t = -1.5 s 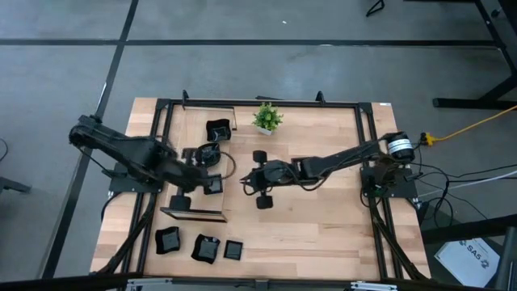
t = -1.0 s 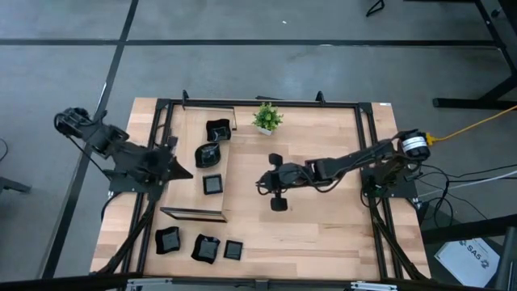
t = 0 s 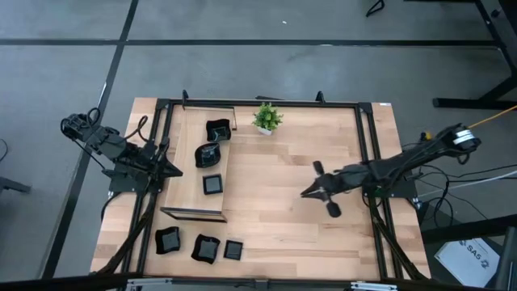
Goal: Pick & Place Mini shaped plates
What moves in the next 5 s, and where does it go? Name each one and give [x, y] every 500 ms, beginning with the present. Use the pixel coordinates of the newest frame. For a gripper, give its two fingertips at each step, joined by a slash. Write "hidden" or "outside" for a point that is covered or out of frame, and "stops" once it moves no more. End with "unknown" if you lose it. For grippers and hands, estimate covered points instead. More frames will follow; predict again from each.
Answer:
robot's left gripper: [183, 176]/[183, 176] [184, 174]/[184, 174] [184, 173]/[184, 173] [184, 173]/[184, 173] [184, 175]/[184, 175] [189, 190]/[189, 190] [178, 229]/[178, 229] [158, 264]/[158, 264] [156, 273]/[156, 273] [162, 269]/[162, 269] [164, 265]/[164, 265]
robot's right gripper: [300, 197]/[300, 195] [316, 185]/[315, 185] [320, 171]/[320, 171] [323, 163]/[323, 162] stops

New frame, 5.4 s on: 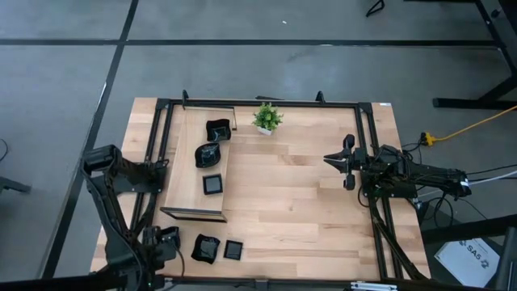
robot's left gripper: [165, 256]/[165, 259] [168, 248]/[168, 257] [168, 248]/[168, 255] [169, 251]/[169, 252] [168, 252]/[168, 252] [169, 252]/[169, 252] [169, 253]/[169, 255] [173, 254]/[172, 258] [173, 254]/[173, 256] [173, 254]/[173, 254] [175, 247]/[175, 247]

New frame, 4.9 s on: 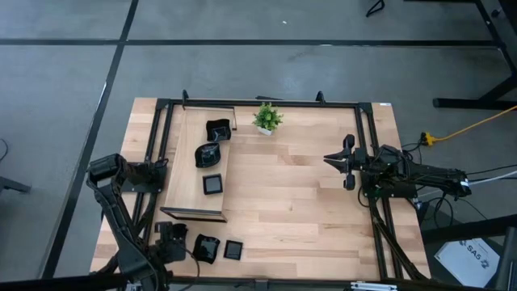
black wavy mini dish: [175, 236] [178, 236] [188, 233] [188, 230] [185, 231] stops
robot's left gripper: [174, 247]/[174, 247] [177, 246]/[177, 246] [187, 243]/[187, 243] [190, 235]/[190, 235] [186, 234]/[186, 234] [185, 242]/[184, 246] [183, 238]/[182, 246] [185, 243]/[184, 245] [189, 244]/[189, 244] [183, 245]/[183, 247] [186, 239]/[184, 248]

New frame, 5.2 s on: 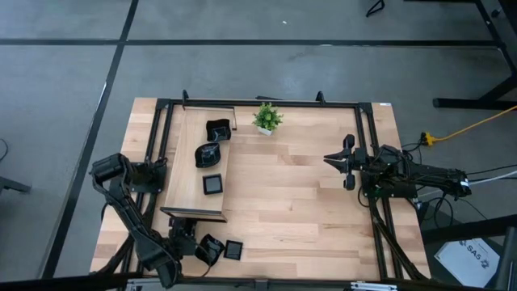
black wavy mini dish: [183, 231] [184, 232] [187, 238] [210, 241] [235, 240] [253, 226] [257, 210] [257, 198] [258, 193] [258, 197] [257, 201]
robot's left gripper: [185, 239]/[184, 246] [185, 243]/[184, 243] [186, 250]/[186, 250] [204, 250]/[204, 250] [230, 257]/[230, 257] [254, 233]/[254, 233] [254, 223]/[254, 223] [258, 204]/[258, 204] [258, 205]/[258, 205] [257, 206]/[257, 206] [257, 209]/[257, 209]
robot's right gripper: [323, 161]/[323, 158] [323, 161]/[323, 158] [323, 161]/[323, 158] [323, 161]/[323, 158] [326, 168]/[326, 166] [322, 199]/[320, 197] [294, 211]/[292, 208] [275, 202]/[274, 199] [268, 200]/[268, 199] [269, 204]/[269, 203] [265, 209]/[265, 209]

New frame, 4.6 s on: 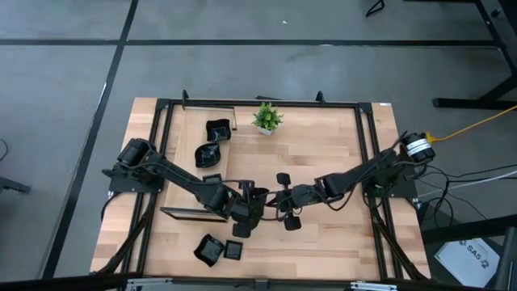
black wavy mini dish: [258, 199] [256, 201] [255, 204] [255, 205] [255, 207] stops
robot's left gripper: [257, 208]/[257, 208] [256, 209]/[256, 209] [256, 211]/[256, 211] [254, 215]/[254, 215] [254, 214]/[254, 214] [254, 213]/[254, 216] [254, 215]/[253, 218] stops
robot's right gripper: [267, 205]/[267, 205] [264, 209]/[264, 208] [264, 211]/[264, 210] [266, 216]/[266, 215] [267, 218]/[267, 217] stops

